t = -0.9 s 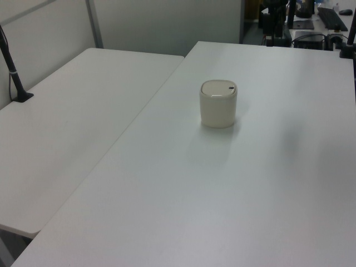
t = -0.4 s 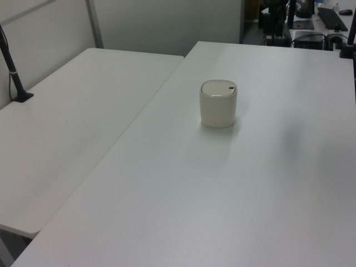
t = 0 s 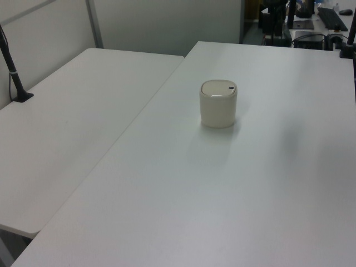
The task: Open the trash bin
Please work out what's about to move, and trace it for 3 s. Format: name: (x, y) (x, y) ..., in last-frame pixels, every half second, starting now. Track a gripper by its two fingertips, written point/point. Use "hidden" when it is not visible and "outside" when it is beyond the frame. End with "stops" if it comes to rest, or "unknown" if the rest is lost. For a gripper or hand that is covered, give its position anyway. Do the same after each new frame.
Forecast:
gripper: (278, 37)/(270, 46) (270, 47)/(267, 52) (238, 65)/(238, 65) (221, 80)/(221, 80) (217, 88)/(217, 88) (223, 83)/(223, 83) (267, 39)/(262, 45)

